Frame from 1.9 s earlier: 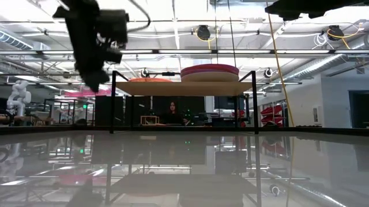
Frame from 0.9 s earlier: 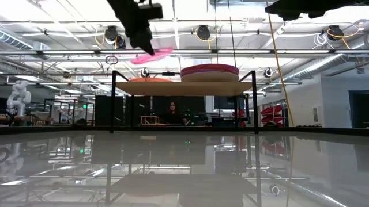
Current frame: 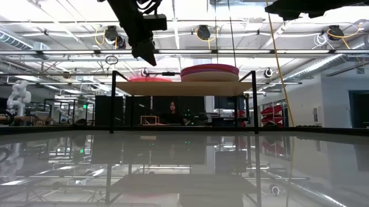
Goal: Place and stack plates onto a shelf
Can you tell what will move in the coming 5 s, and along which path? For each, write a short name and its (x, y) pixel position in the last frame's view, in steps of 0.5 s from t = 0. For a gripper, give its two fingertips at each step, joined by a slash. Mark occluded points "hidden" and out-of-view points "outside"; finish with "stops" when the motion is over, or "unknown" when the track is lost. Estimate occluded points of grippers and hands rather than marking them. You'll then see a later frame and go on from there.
robot's left gripper: (155, 63)/(155, 65) (151, 43)/(152, 45) (134, 9)/(136, 9) (128, 3)/(130, 1) (114, 8)/(115, 6) (110, 9)/(111, 7) outside (94, 9)/(94, 7) (91, 14)/(92, 12) (95, 34)/(95, 32) (94, 36)/(95, 34)
robot's right gripper: (271, 4)/(264, 8) (272, 4)/(264, 9) outside outside outside outside/(294, 4) (297, 1)/(295, 4) outside (300, 3)/(300, 4) (297, 15)/(297, 15) (294, 26)/(294, 26)

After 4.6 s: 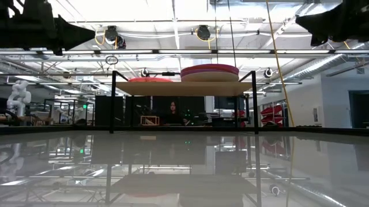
robot's left gripper: (95, 35)/(95, 33) (93, 33)/(94, 31) (89, 32)/(88, 31) (89, 34)/(88, 33) (89, 38)/(89, 37) (89, 47)/(88, 46) (91, 56)/(91, 55) (86, 67)/(87, 66) (81, 46)/(79, 45) (64, 42)/(61, 41) (74, 60)/(71, 60)
robot's right gripper: (296, 19)/(296, 19) (293, 28)/(293, 28) (295, 32)/(295, 32) (299, 31)/(299, 31) (296, 41)/(296, 41) (296, 48)/(296, 48) (287, 59)/(287, 59) (288, 65)/(288, 65) (313, 42)/(313, 42) (345, 28)/(345, 28) (328, 38)/(328, 38)

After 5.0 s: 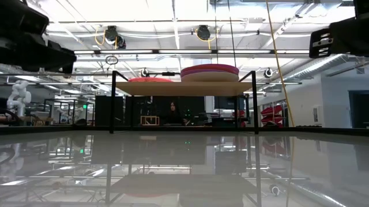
robot's left gripper: (74, 60)/(71, 60) (79, 75)/(77, 74) (81, 70)/(79, 69) (83, 63)/(81, 63) (79, 41)/(77, 40) (81, 44)/(79, 43) (82, 44)/(80, 43) stops
robot's right gripper: (328, 38)/(328, 38) (318, 40)/(318, 40) stops

